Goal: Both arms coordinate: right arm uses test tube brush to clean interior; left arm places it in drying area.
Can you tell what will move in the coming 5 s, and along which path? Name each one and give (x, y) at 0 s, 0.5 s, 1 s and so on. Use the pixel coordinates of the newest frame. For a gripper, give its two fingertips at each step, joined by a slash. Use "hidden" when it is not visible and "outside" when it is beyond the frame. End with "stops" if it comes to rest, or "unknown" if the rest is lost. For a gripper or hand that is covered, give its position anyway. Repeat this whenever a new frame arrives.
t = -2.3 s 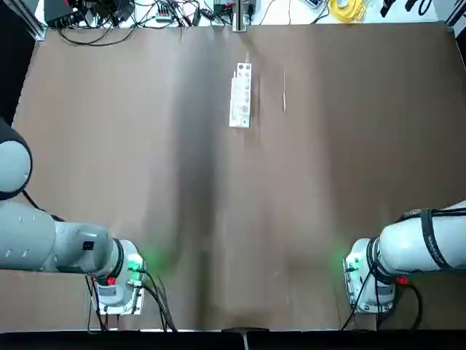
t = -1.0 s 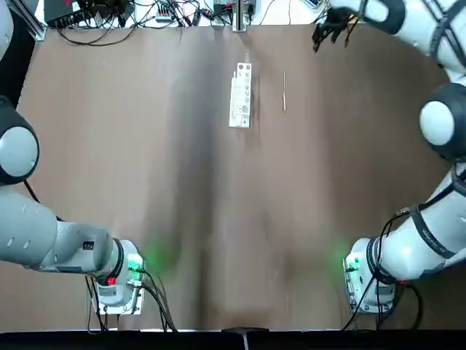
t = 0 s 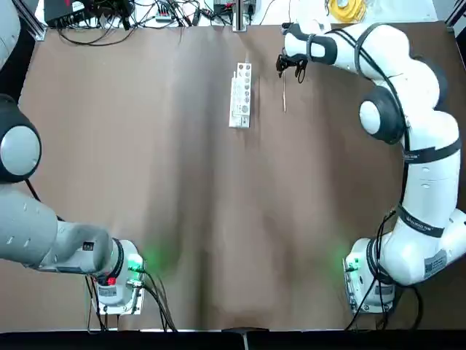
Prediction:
thin test tube brush: (284, 91) (284, 91) (284, 91) (284, 91) (284, 92) (285, 87) (286, 80) (282, 71) (270, 58) (261, 42) (253, 22)
right gripper: (280, 77)/(296, 77) (278, 84)/(290, 85) (279, 88)/(288, 89) (283, 88)/(286, 88) (282, 87)/(284, 87) (281, 81)/(283, 81) (280, 73)/(281, 74) (274, 62)/(276, 64) (264, 49)/(265, 51) (256, 33)/(257, 35) (250, 13)/(251, 16)

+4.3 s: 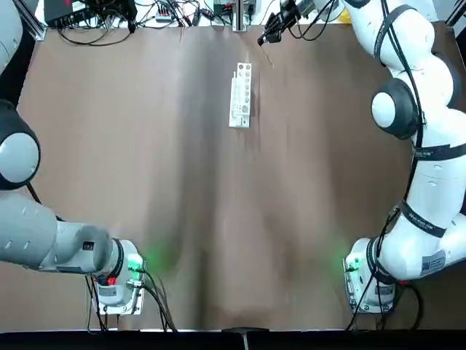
thin test tube brush: (264, 52) (257, 31) (250, 23) (247, 31) (244, 37) (244, 39) (245, 39) (246, 39) (247, 39) (246, 40) (246, 43)
right gripper: (258, 42)/(260, 44) (253, 22)/(254, 25) (248, 13)/(249, 16) (246, 21)/(246, 24) (243, 28)/(243, 31) stops

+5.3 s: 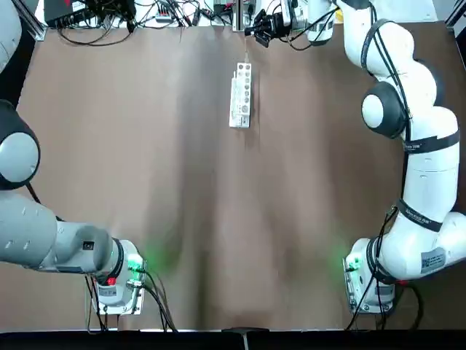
thin test tube brush: (246, 44) (247, 49) (247, 52) (247, 56) (246, 59) (247, 55) (247, 52) (248, 47) (248, 40) (251, 33) (266, 37)
left gripper: (131, 31)/(108, 29) (132, 32)/(108, 30) (134, 34)/(111, 31) (140, 39)/(119, 36) (151, 42)/(135, 36) (164, 33)/(162, 21) (181, 39)/(183, 26) (197, 50)/(201, 36) (215, 53)/(217, 37) (230, 60)/(230, 41) (238, 66)/(237, 47)
right gripper: (245, 31)/(245, 34) (246, 37)/(247, 40) (246, 41)/(247, 44) (246, 45)/(247, 48) (246, 48)/(246, 51) (246, 44)/(247, 47) (247, 40)/(247, 43) (248, 36)/(249, 39) (249, 29)/(249, 32) (252, 23)/(252, 26) (266, 27)/(266, 30)

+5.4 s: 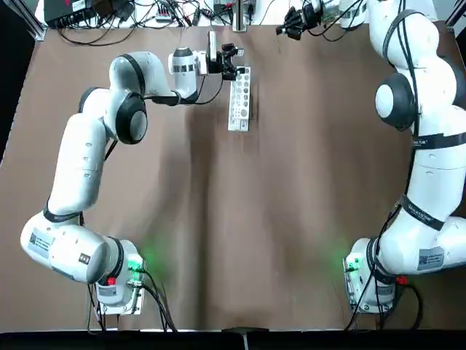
thin test tube brush: (278, 39) (299, 59) (306, 68) (302, 71) (296, 73) (292, 82) (290, 90) (288, 98) (287, 103) stops
clear glass test tube: (246, 72) (246, 72) (246, 72) (247, 74) (248, 74) (248, 74) (248, 62) (249, 51) (248, 42) (243, 37) (239, 31)
left gripper: (244, 71)/(243, 52) (246, 72)/(246, 55) (248, 75)/(248, 63) (249, 73)/(249, 65) (250, 72)/(250, 67) (250, 71)/(250, 66) (251, 56)/(251, 51) (251, 41)/(251, 36) (250, 31)/(250, 26) (245, 28)/(245, 24) (240, 26)/(240, 21)
right gripper: (277, 30)/(277, 33) (293, 47)/(295, 50) (300, 59)/(302, 61) (296, 62)/(298, 64) (292, 66)/(294, 68) (291, 80)/(293, 81) (289, 84)/(292, 86) (288, 88)/(290, 91) (294, 79)/(301, 81) (313, 50)/(328, 51) (332, 21)/(355, 21)

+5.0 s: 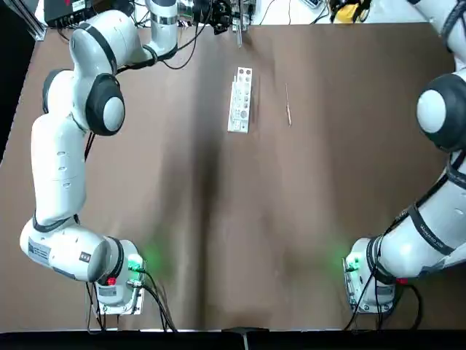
clear glass test tube: (239, 31) (238, 33) (236, 34) (232, 34) (224, 41) (230, 46) (231, 50) (232, 54) (234, 56) stops
left gripper: (240, 26)/(240, 21) (238, 34)/(238, 27) (236, 40)/(236, 32) (234, 42)/(233, 36) (225, 50)/(224, 46) (231, 56)/(231, 51) (233, 60)/(232, 55) (234, 64)/(233, 59) (235, 66)/(235, 62) stops
right gripper: (332, 21)/(355, 21) (353, 15)/(377, 15) (367, 11)/(393, 12) (371, 13)/(398, 14) (383, 12)/(411, 15) (376, 18)/(403, 19) (373, 23)/(400, 24) (370, 28)/(396, 29) (368, 28)/(394, 28) stops

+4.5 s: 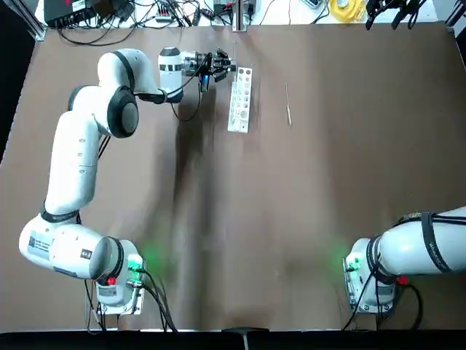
clear glass test tube: (234, 59) (235, 59) (236, 59) (236, 60) (236, 61) (236, 62) (236, 64) (236, 68) (237, 73) stops
left gripper: (236, 69)/(236, 64) (236, 69)/(236, 64) (236, 69)/(236, 65) (237, 69)/(237, 65) (237, 70)/(237, 66) (237, 71)/(237, 67) (237, 72)/(237, 67) (232, 69)/(232, 57) (228, 66)/(228, 47) (203, 55)/(206, 31) (160, 46)/(169, 18)

